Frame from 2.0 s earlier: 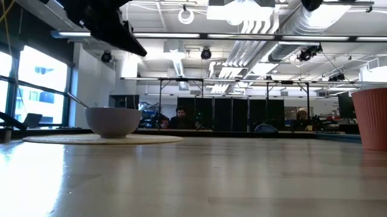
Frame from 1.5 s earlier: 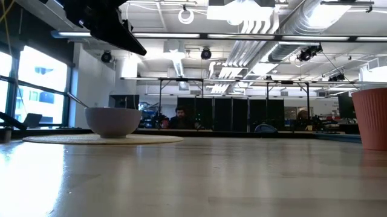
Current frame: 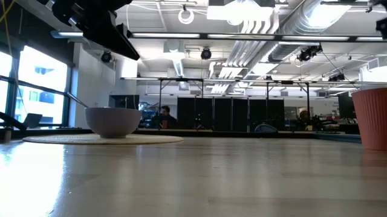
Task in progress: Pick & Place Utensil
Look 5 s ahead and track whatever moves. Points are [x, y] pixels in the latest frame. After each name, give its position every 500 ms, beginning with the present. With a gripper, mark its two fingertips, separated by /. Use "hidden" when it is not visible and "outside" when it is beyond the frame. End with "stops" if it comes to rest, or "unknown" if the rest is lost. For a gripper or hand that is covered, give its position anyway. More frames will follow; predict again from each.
red ribbed cup: [379, 119] [368, 120] [356, 120] [339, 120] [322, 121] [299, 120] [284, 120] [277, 121] [269, 121] [264, 119] [243, 107]
robot's left gripper: [138, 58]/[135, 56] [138, 59]/[134, 56] [137, 60]/[133, 58] [136, 59]/[132, 57] [136, 59]/[132, 57] [136, 59]/[132, 57] [135, 59]/[131, 57] [133, 62]/[129, 59] [133, 61]/[129, 59] [134, 61]/[130, 58] [126, 57]/[122, 55]
robot's right gripper: outside outside [352, 115]/[379, 105] [352, 123]/[379, 112] [316, 128]/[339, 120] [290, 114]/[310, 108] [281, 110]/[301, 102] [272, 120]/[290, 116] [259, 114]/[278, 116] [247, 108]/[262, 112] [232, 92]/[245, 97]

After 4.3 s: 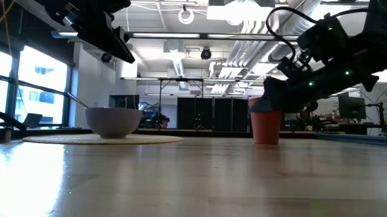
red ribbed cup: [265, 121] [257, 115] [221, 95] [200, 98] [184, 106] [174, 111] [177, 110] [174, 113] [171, 116] stops
robot's left gripper: [133, 61]/[129, 59] [132, 56]/[128, 53] [119, 49]/[115, 47] [105, 47]/[101, 43] [104, 47]/[99, 44] [103, 48]/[98, 44] [102, 47]/[98, 43] [104, 45]/[100, 41] [105, 44]/[100, 40] [109, 44]/[104, 39] [110, 51]/[106, 47]
robot's right gripper: [250, 111]/[267, 114] [245, 103]/[257, 108] [207, 77]/[222, 82] [168, 92]/[183, 96] [162, 98]/[178, 102] [161, 96]/[176, 98] [161, 99]/[178, 100] [159, 96]/[175, 101] [156, 100]/[171, 103] [154, 99]/[172, 103] [152, 95]/[171, 100]

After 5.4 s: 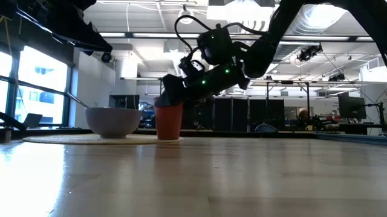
red ribbed cup: [169, 118] [169, 118] [169, 118] [169, 118] [169, 118] [169, 118] [169, 118] [172, 110] [176, 92] [164, 105] [157, 116]
robot's left gripper: [112, 49]/[108, 45] [119, 61]/[117, 58] [141, 60]/[139, 58] [158, 79]/[159, 76] [167, 90]/[163, 87] [167, 101]/[162, 99] [165, 102]/[163, 102] [171, 98]/[171, 98] [181, 74]/[181, 74] [161, 93]/[161, 93] [156, 103]/[155, 103]
robot's right gripper: [155, 103]/[173, 107] [161, 121]/[179, 121] [169, 115]/[185, 113] [161, 105]/[178, 102] [164, 110]/[180, 108] [187, 126]/[199, 117] [187, 103]/[200, 100] [187, 100]/[200, 98] stops

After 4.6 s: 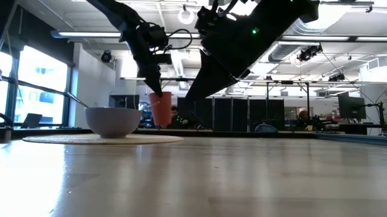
red ribbed cup: [161, 108] [155, 118] stops
robot's left gripper: [160, 95]/[160, 95] [155, 104]/[155, 104] [155, 105]/[155, 105] [154, 105]/[154, 105] [154, 93]/[154, 93] [141, 65]/[140, 64] [123, 27]/[122, 23] [121, 28]/[120, 25] stops
robot's right gripper: [186, 99]/[199, 98] [186, 99]/[199, 98] [185, 98]/[198, 97] [185, 98]/[198, 97] [184, 97]/[197, 98] [191, 80]/[201, 84] [306, 63]/[307, 81] outside outside outside [283, 120]/[283, 120]

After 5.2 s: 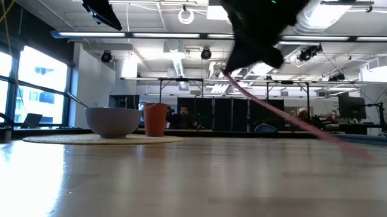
pink straw: [294, 120] [246, 109] [198, 99] [159, 93] [163, 96] stops
robot's left gripper: [121, 29]/[120, 26] [121, 29]/[120, 26] [121, 29]/[121, 26] [121, 29]/[121, 26] [121, 29]/[121, 26] [121, 29]/[121, 26] [121, 29]/[120, 26] [121, 30]/[120, 27] [129, 19]/[126, 14] [121, 46]/[120, 41] [118, 45]/[116, 40]
robot's right gripper: [224, 75]/[224, 75] [193, 15]/[193, 15] [182, 34]/[182, 34] [165, 62]/[166, 63] [163, 66]/[168, 69] [169, 30]/[178, 35] [173, 20]/[180, 26] [156, 30]/[162, 38] [144, 51]/[151, 58] [180, 36]/[184, 46] [232, 21]/[233, 34]

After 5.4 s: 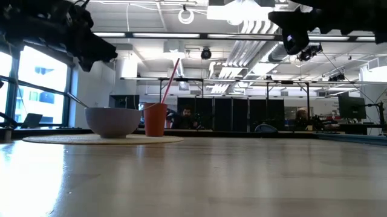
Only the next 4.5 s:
robot's left gripper: [118, 52]/[116, 47] [111, 67]/[110, 63] [108, 70]/[108, 65] [106, 64]/[105, 60] stops
robot's right gripper: outside/[267, 13] outside/[280, 17] [296, 9]/[283, 24] [288, 27]/[280, 39] [304, 10]/[292, 25] [306, 27]/[297, 39] [302, 45]/[296, 54] [303, 49]/[296, 58] stops

